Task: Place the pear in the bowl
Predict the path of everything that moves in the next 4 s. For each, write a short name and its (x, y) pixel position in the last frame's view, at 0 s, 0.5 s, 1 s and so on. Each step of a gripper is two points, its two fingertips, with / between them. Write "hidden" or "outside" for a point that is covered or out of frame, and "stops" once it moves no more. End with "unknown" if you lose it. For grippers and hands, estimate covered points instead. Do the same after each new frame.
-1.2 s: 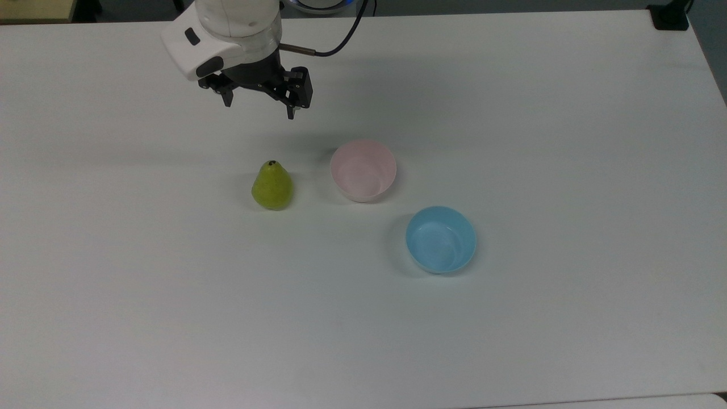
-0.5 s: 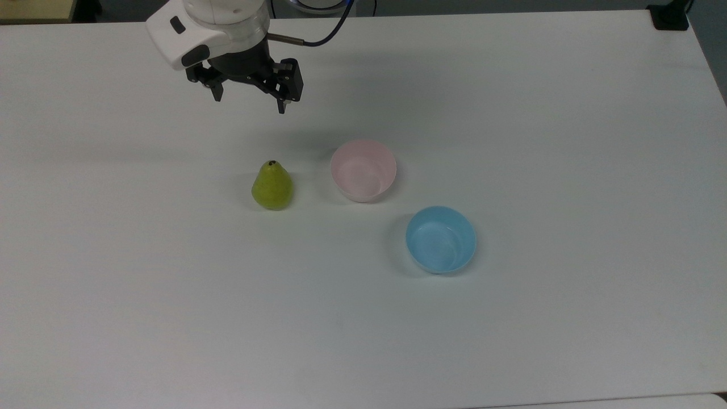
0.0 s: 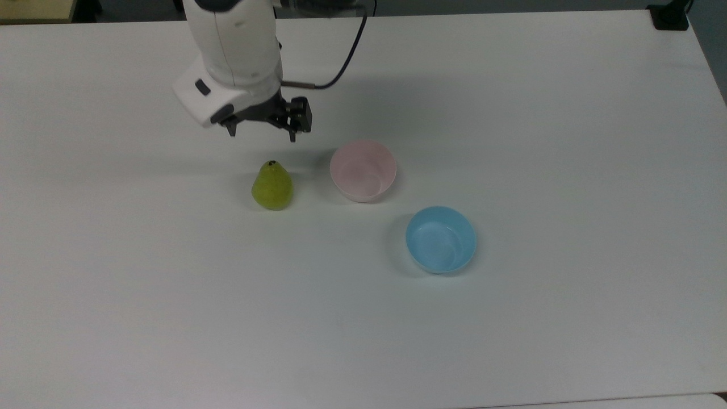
green pear: (273, 187) (273, 187) (272, 187) (268, 181) (261, 148) (327, 136) (359, 148) (362, 167) (362, 172)
gripper: (239, 130)/(293, 136) (252, 169)/(302, 174) (252, 178)/(299, 182) (255, 181)/(289, 184) (239, 139)/(279, 143) (318, 132)/(357, 131) (344, 143)/(380, 142) (346, 159)/(391, 157) (341, 156)/(393, 155)

